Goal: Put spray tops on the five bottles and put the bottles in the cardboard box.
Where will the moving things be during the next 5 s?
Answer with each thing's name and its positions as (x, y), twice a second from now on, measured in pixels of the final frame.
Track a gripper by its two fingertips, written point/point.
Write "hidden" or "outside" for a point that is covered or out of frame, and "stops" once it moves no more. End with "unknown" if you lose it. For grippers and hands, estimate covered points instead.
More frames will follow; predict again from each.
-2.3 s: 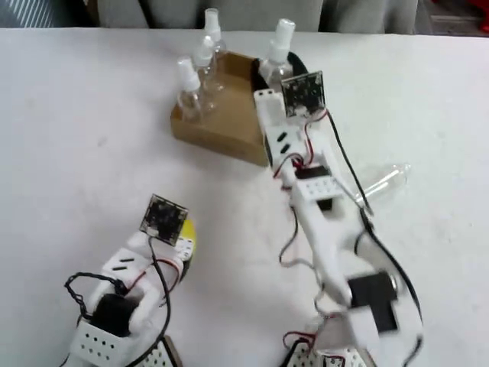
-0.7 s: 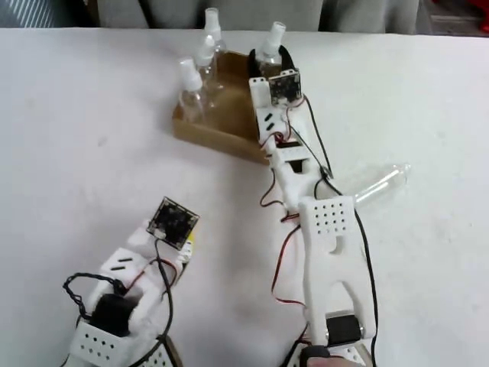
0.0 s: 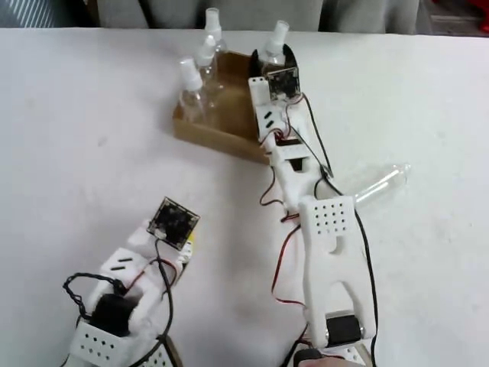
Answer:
right gripper: (255, 49)/(285, 44) (258, 52)/(292, 46) (258, 52)/(292, 46) (258, 52)/(292, 46) (258, 52)/(292, 46) (258, 52)/(292, 47) (258, 53)/(292, 48) (258, 54)/(292, 49) (259, 53)/(293, 48) (261, 50)/(294, 46) (263, 50)/(296, 45)

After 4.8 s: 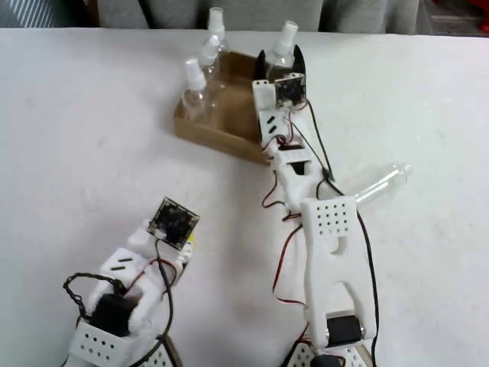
right gripper: (263, 50)/(296, 44) (263, 50)/(296, 45) (264, 50)/(297, 45) (267, 49)/(301, 45) (267, 50)/(306, 48) (267, 52)/(312, 50) (267, 51)/(316, 50) (267, 47)/(318, 46) (267, 49)/(317, 48) (267, 38)/(319, 37) (269, 23)/(324, 23)

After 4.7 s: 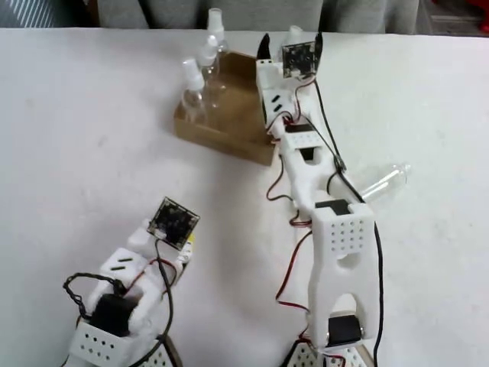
clear plastic bottle: (374, 187) (374, 187) (374, 187) (374, 187) (374, 187) (374, 187) (374, 187) (374, 187) (373, 186) (383, 175) (360, 197)
right gripper: (267, 33)/(320, 31) (270, 18)/(326, 18) (276, 10)/(335, 10) (325, 79)/(377, 86) (374, 148)/(419, 162) (387, 162)/(427, 180) (389, 163)/(426, 183) (386, 165)/(422, 186) (368, 172)/(403, 192) (365, 159)/(399, 174) (339, 190)/(372, 195)

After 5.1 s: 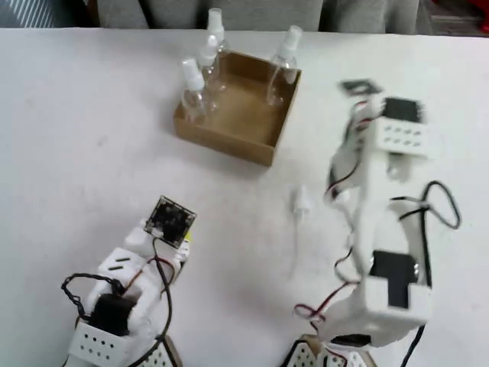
clear plastic bottle: (353, 203) (281, 237) (365, 252) (432, 263) (441, 256) (443, 254) (442, 249) (442, 245) hidden hidden hidden
right gripper: (332, 198)/(365, 201) (263, 227)/(296, 222) (348, 239)/(378, 245) (417, 248)/(443, 263) (427, 242)/(452, 258) (428, 240)/(455, 256) (426, 235)/(454, 250) (419, 230)/(447, 246) (410, 230)/(436, 246) (411, 232)/(435, 249) (413, 234)/(437, 250)

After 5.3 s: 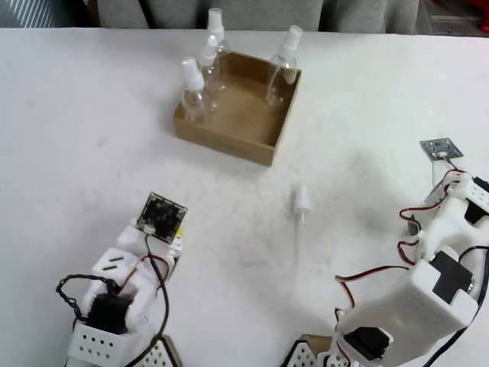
clear plastic bottle: hidden (448, 255) (454, 263) (455, 265) (454, 266) (453, 267) (451, 268) (379, 250) (308, 232) (236, 214) (221, 209)
white spray top with tube: (300, 220) (300, 220) (300, 220) (300, 220) (300, 220) (300, 219) (300, 219) (250, 191) (200, 163) (151, 135) (146, 77)
left gripper: (174, 226)/(180, 228) (171, 209)/(177, 210) (206, 216)/(224, 227) (252, 211)/(279, 232) (276, 201)/(301, 222) (284, 198)/(305, 215) (292, 195)/(309, 208) (237, 165)/(261, 174) (181, 135)/(213, 140) (126, 105)/(165, 106) (114, 43)/(159, 40)
right gripper: (413, 234)/(437, 249) (432, 244)/(459, 257) (437, 252)/(465, 266) (439, 255)/(466, 269) (439, 256)/(465, 270) (437, 256)/(463, 271) (435, 257)/(461, 272) (360, 242)/(389, 245) (286, 227)/(318, 218) (212, 212)/(246, 191) (194, 213)/(226, 187)

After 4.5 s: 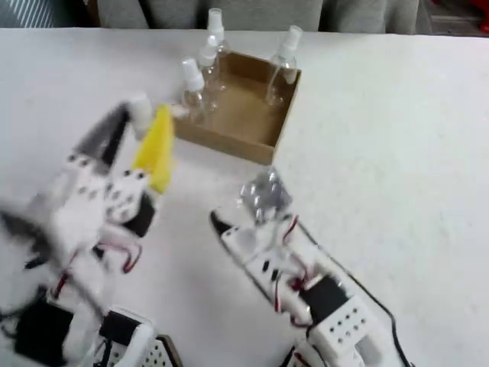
clear plastic bottle: (236, 214) (221, 209) (219, 208) (219, 209) (219, 209) (219, 209) (227, 208) (251, 191) (273, 163) (276, 135) (279, 108)
white spray top with tube: (151, 135) (146, 77) (170, 119) (192, 124) (196, 161) (217, 188) (225, 188) (252, 170) (281, 143) (285, 114) (289, 84)
left gripper: (126, 105)/(165, 106) (114, 43)/(159, 40) (137, 86)/(186, 86) (166, 93)/(206, 95) (176, 139)/(209, 143) (204, 167)/(240, 182) (204, 180)/(252, 206) (193, 202)/(244, 233) (187, 219)/(230, 243) (183, 208)/(209, 222) (178, 197)/(189, 202)
right gripper: (212, 212)/(246, 191) (194, 213)/(226, 187) (191, 213)/(222, 187) (191, 216)/(222, 189) (192, 216)/(222, 189) (193, 215)/(223, 188) (200, 208)/(233, 184) (225, 187)/(263, 171) (249, 155)/(292, 146) (254, 125)/(295, 117) (258, 95)/(298, 88)

